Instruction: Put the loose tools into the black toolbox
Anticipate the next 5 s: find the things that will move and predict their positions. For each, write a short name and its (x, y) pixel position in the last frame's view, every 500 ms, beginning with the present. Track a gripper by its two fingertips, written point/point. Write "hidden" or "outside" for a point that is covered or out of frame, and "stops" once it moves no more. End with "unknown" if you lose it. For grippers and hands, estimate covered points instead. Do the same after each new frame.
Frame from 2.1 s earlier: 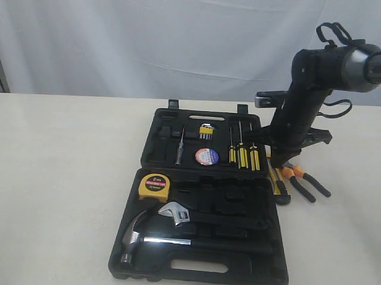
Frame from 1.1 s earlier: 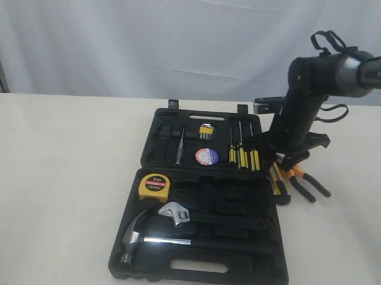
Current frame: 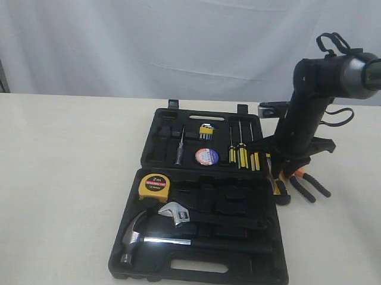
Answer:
yellow utility knife: (277, 180) (277, 180) (279, 181) (279, 181) (281, 182) (264, 155) (217, 114) hidden hidden hidden hidden
black toolbox: (201, 198) (201, 198) (201, 198) (200, 198) (200, 198) (191, 195) (187, 194) stops
robot's right gripper: (274, 175)/(286, 174) (272, 179)/(284, 179) (275, 182)/(287, 181) (268, 186)/(291, 184) (272, 184)/(286, 182) (268, 147)/(282, 146) (212, 97)/(227, 95) (151, 84)/(167, 82) (128, 125)/(143, 124) (125, 117)/(139, 118) (124, 126)/(138, 127)

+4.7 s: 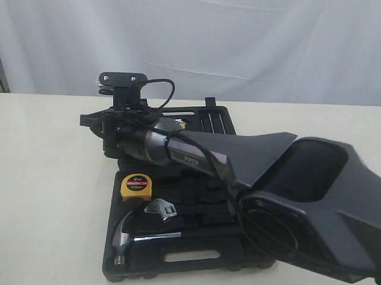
robot's right gripper: (122, 115)/(136, 116) (127, 134)/(140, 135) (135, 139)/(148, 139) (130, 143)/(143, 143) (118, 144)/(144, 143) (141, 130)/(151, 130) (138, 119)/(138, 119) (136, 139)/(136, 139) (138, 134)/(138, 134) (138, 138)/(138, 138) (134, 118)/(134, 118)

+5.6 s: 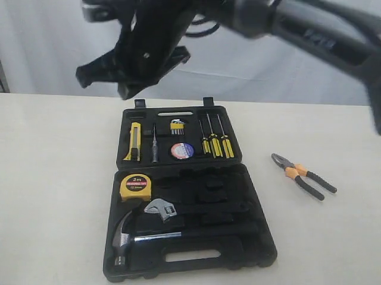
robot's right gripper: (124, 91)/(125, 91) (289, 56)/(289, 56) (290, 125)/(291, 125) (303, 151)/(303, 151) (299, 149)/(322, 148) (294, 154)/(314, 140) (287, 153)/(312, 136) (288, 161)/(315, 149) (287, 163)/(318, 155) (281, 160)/(313, 154) (281, 165)/(311, 155)

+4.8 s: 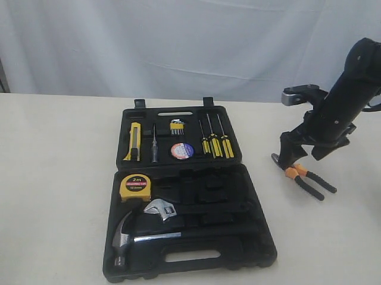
orange and black pliers: (303, 175) (303, 175) (303, 176) (303, 176) (300, 177) (298, 177) (299, 179) (286, 147) (236, 135) (203, 158) (193, 183)
robot's right gripper: (283, 163)/(314, 155) (280, 172)/(309, 161) (286, 174)/(303, 168) (286, 175)/(303, 168) (283, 174)/(300, 169) (282, 174)/(299, 169) (281, 174)/(299, 169) (283, 147)/(294, 135) (225, 139)/(222, 120) (200, 172)/(197, 153) (192, 190)/(187, 171)

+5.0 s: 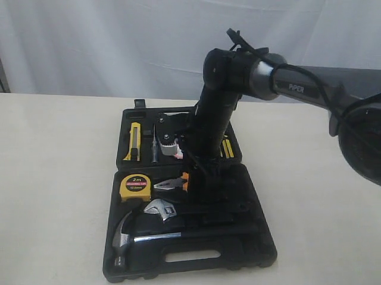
robot's right gripper: (192, 190)/(187, 171) (186, 189)/(184, 170) (186, 192)/(185, 173) (186, 194)/(185, 173) (183, 189)/(183, 162) (208, 149)/(208, 149) (200, 162)/(201, 162) (204, 183)/(204, 183) (204, 185)/(204, 185) (202, 186)/(202, 186) (204, 178)/(204, 178)

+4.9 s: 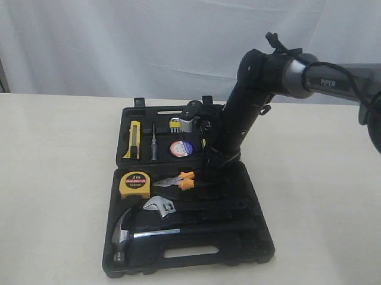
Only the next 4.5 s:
robot's right gripper: (204, 177)/(204, 177) (204, 185)/(204, 185) (202, 166)/(202, 166) (201, 167)/(201, 167) (201, 170)/(201, 170) (201, 155)/(201, 155) (220, 160)/(220, 160) (222, 213)/(222, 213) (214, 230)/(214, 230) (221, 201)/(221, 201)

